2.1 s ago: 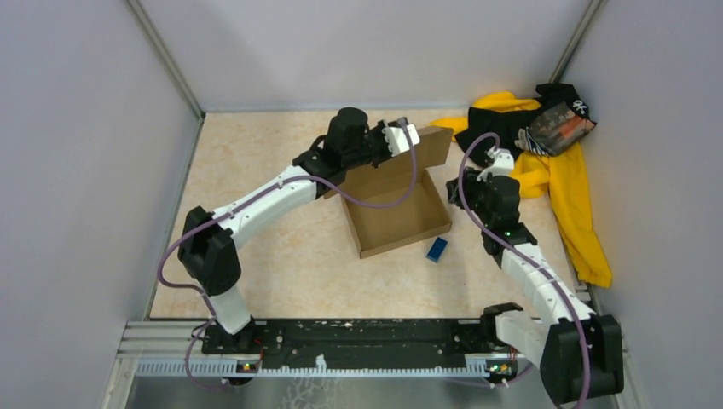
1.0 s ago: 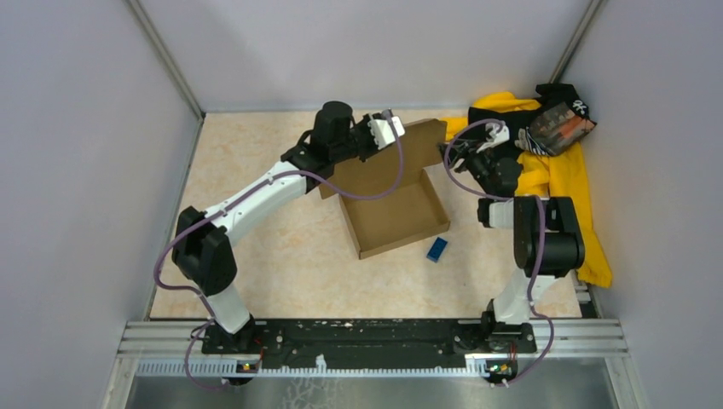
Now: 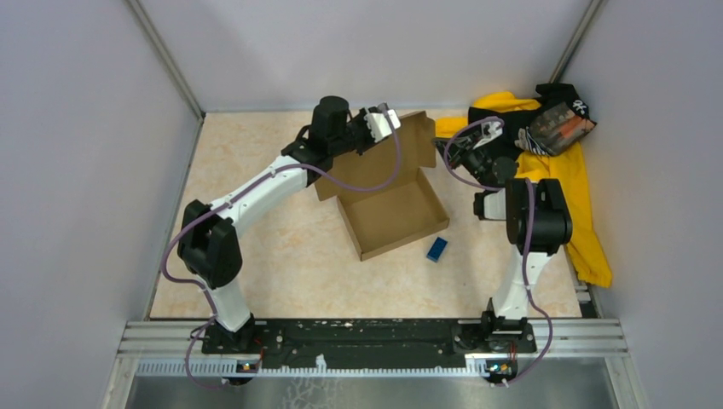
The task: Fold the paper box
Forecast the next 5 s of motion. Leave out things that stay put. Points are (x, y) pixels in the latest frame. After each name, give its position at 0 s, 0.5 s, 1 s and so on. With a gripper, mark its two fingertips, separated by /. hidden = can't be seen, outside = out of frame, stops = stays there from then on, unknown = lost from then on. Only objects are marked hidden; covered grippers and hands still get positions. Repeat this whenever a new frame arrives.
brown cardboard box: (384, 186) (384, 185) (373, 179) (357, 174) (353, 151) stops
robot's left gripper: (380, 123)/(384, 132) (378, 120)/(383, 129) (369, 106)/(375, 116) (355, 103)/(363, 115) (341, 89)/(352, 101) (322, 106)/(339, 119) (301, 159)/(323, 168) (287, 181)/(319, 190) (286, 198)/(318, 205) (284, 198)/(316, 205) (288, 192)/(320, 196)
robot's right gripper: (433, 139)/(434, 138) (428, 139)/(428, 138) (425, 153)/(426, 153) (418, 165)/(423, 163) (436, 173)/(459, 178) (426, 234)/(450, 242) (437, 243)/(459, 256) (432, 244)/(452, 257) (425, 249)/(436, 255) (423, 240)/(433, 243) (374, 168)/(385, 167)

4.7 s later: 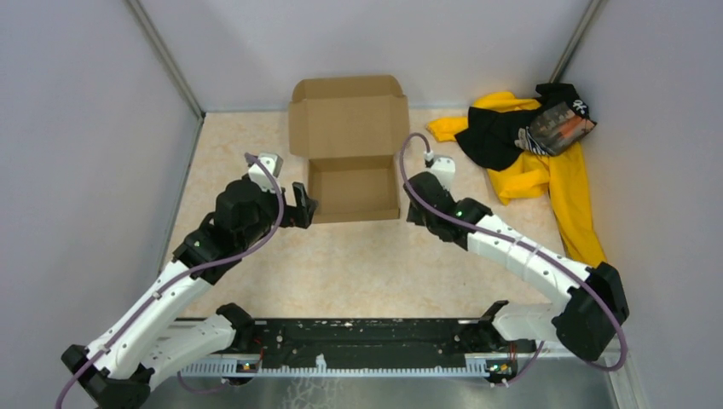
robot's left gripper: (284, 195)/(315, 201) (282, 188)/(315, 190) (263, 178)/(295, 175) (272, 141)/(302, 141) (269, 119)/(299, 123) (266, 119)/(294, 122) (275, 120)/(301, 124) (279, 116)/(303, 120) (288, 116)/(302, 118) (292, 116)/(300, 118) (297, 115)/(306, 116)
robot's right gripper: (414, 209)/(425, 210) (353, 180)/(363, 178) (342, 201)/(363, 196) (388, 120)/(411, 115) (407, 117)/(424, 115) (399, 108)/(411, 106) (397, 107)/(408, 106) (396, 110)/(404, 109) (396, 102)/(400, 102) (397, 113)/(399, 113) (391, 111)/(393, 110)

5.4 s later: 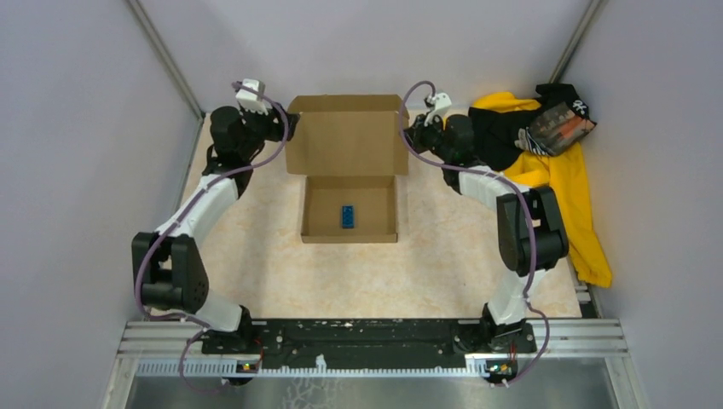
robot's left gripper: (278, 111)/(298, 114) (269, 150)/(295, 152) (268, 140)/(294, 143) (272, 133)/(289, 137) (282, 136)/(290, 138) (286, 134)/(292, 136) (290, 134)/(294, 136) (293, 136)/(297, 137) stops
robot's right gripper: (400, 131)/(401, 131) (410, 144)/(411, 143) (406, 146)/(407, 145) (404, 145)/(405, 145) (404, 145)/(405, 144) (403, 142)/(405, 140) (403, 139)/(409, 135) (404, 127)/(408, 125) (404, 127)/(409, 124) (405, 128)/(411, 124) (404, 128)/(406, 127)

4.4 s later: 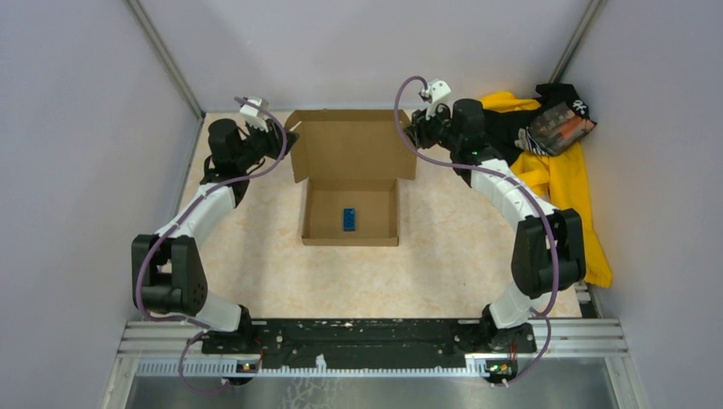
brown cardboard box: (351, 176) (351, 174) (352, 173) (354, 174) (355, 184) (357, 195) (357, 203) (355, 213) (353, 214) (351, 211) (349, 209)
small blue block: (349, 219) (349, 219) (349, 219) (349, 220) (354, 228) (358, 234) (358, 232) (357, 232) hidden hidden hidden
robot's left gripper: (293, 133)/(298, 134) (294, 131)/(298, 133) (299, 128)/(300, 128) (304, 128)/(305, 128) (304, 143)/(304, 143) (307, 158)/(307, 158) (308, 168)/(309, 168) (308, 183)/(309, 183) (315, 209)/(316, 209) (315, 221)/(319, 222) (320, 237)/(325, 239)
robot's right gripper: (404, 129)/(413, 123) (404, 129)/(406, 127) (404, 127)/(405, 127) (403, 127)/(404, 127) (400, 135)/(400, 134) (402, 147)/(403, 147) (403, 159)/(404, 159) (403, 176)/(403, 176) (406, 202)/(407, 202) (403, 213)/(405, 213) (393, 224)/(399, 224)

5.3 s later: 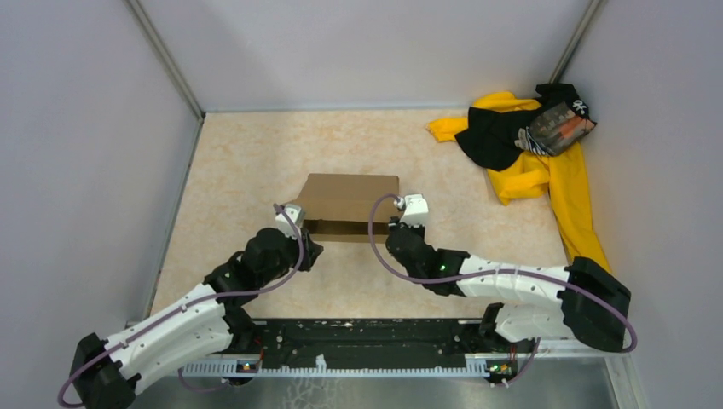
robot's left gripper: (317, 245)/(322, 247) (313, 247)/(316, 248) (311, 225)/(316, 227) (307, 204)/(318, 205) (314, 232)/(320, 232) (312, 226)/(322, 226) (311, 224)/(333, 228) (312, 249)/(330, 252) (323, 250)/(343, 250) (352, 226)/(376, 232) (323, 207)/(348, 207)
robot's right gripper: (392, 229)/(402, 227) (405, 235)/(417, 233) (407, 216)/(423, 215) (388, 193)/(403, 190) (381, 224)/(394, 221) (381, 221)/(395, 218) (392, 251)/(418, 242) (404, 268)/(428, 265) (395, 264)/(417, 263) (395, 263)/(422, 257) (372, 242)/(400, 232)

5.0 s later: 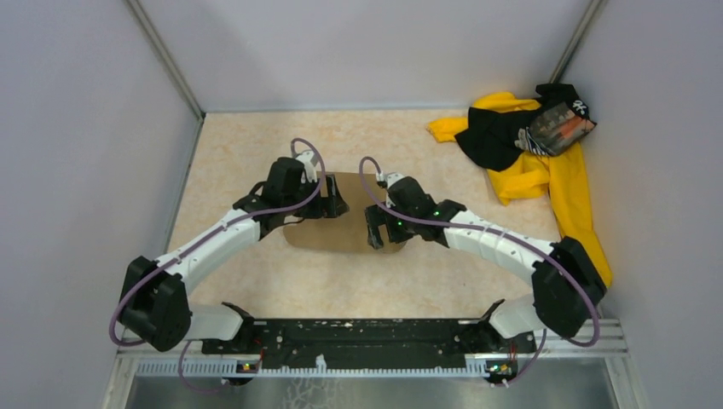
robot's left gripper: (323, 207)/(347, 207) (307, 202)/(334, 203) (313, 217)/(337, 217) (313, 213)/(337, 212) (310, 199)/(334, 201) (304, 223)/(327, 222) (306, 218)/(331, 217) (291, 215)/(316, 213) (301, 217)/(323, 212) (296, 218)/(319, 213) (296, 223)/(319, 217)
robot's right gripper: (370, 240)/(398, 230) (345, 220)/(372, 212) (347, 226)/(373, 220) (352, 225)/(379, 219) (373, 210)/(401, 202) (388, 236)/(414, 230) (388, 234)/(414, 231) (399, 225)/(419, 227) (390, 222)/(406, 226) stops

